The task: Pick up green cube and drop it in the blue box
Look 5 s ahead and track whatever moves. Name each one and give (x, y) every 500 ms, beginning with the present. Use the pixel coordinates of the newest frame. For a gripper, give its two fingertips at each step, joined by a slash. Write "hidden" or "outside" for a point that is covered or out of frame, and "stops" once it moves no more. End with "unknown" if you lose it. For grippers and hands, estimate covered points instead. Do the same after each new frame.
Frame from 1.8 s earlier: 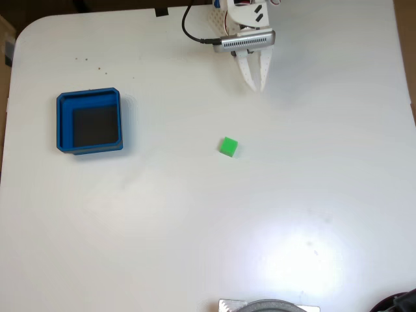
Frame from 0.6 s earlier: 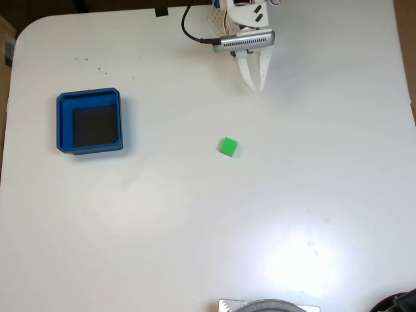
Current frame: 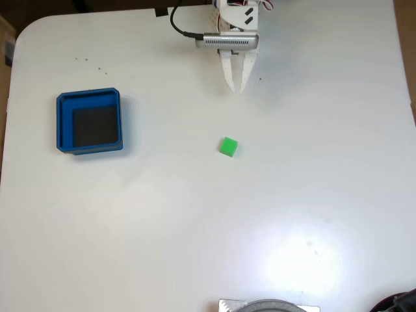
gripper: (238, 93)/(236, 93) (237, 92)/(236, 91) (237, 102)/(235, 102) (236, 112)/(235, 112) (236, 114)/(235, 114) (236, 131)/(234, 131) (235, 145)/(234, 145) (235, 147)/(233, 147) (235, 147)/(233, 147) (235, 148)/(222, 147) (235, 148)/(216, 147)

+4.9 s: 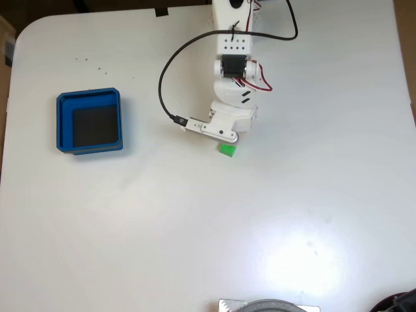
green cube: (228, 147) (228, 147) (228, 147) (228, 147) (228, 147) (228, 147) (233, 149) (228, 151) (198, 142) (167, 133) (137, 123)
gripper: (235, 148)/(216, 146) (236, 148)/(218, 147) (241, 148)/(223, 147) (241, 157)/(223, 156) (241, 157)/(223, 156) (241, 157)/(227, 156) (241, 156)/(234, 156) (235, 157)/(229, 156) (217, 153)/(210, 152) (194, 145)/(187, 143) (138, 130)/(132, 126)

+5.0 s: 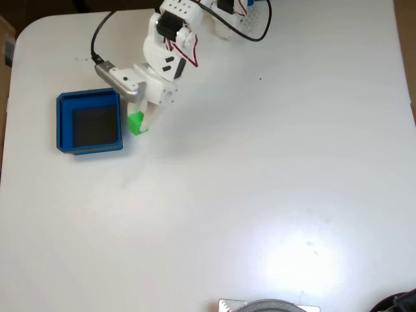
green cube: (137, 123) (119, 119) (100, 114) (81, 109) (80, 108) (80, 113) (80, 122) stops
gripper: (138, 130)/(132, 126) (95, 114)/(91, 110) (92, 115)/(88, 110) (81, 117)/(76, 112) (80, 116)/(76, 111) (80, 116)/(75, 110) (80, 116)/(72, 108) (73, 109)/(65, 100) (85, 82)/(77, 73) (120, 71)/(111, 62) (138, 56)/(129, 47)

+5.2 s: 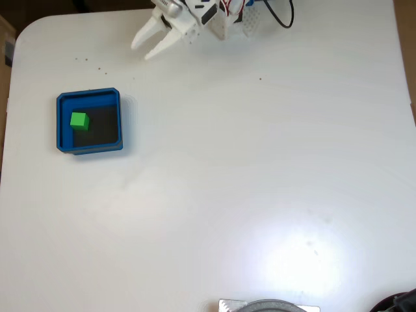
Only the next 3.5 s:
gripper: (143, 57)/(134, 48) (147, 51)/(138, 42) (147, 49)/(138, 40) (186, 72)/(174, 66) (256, 80)/(242, 81) (267, 86)/(255, 87) (267, 88)/(259, 89) (267, 87)/(265, 87)

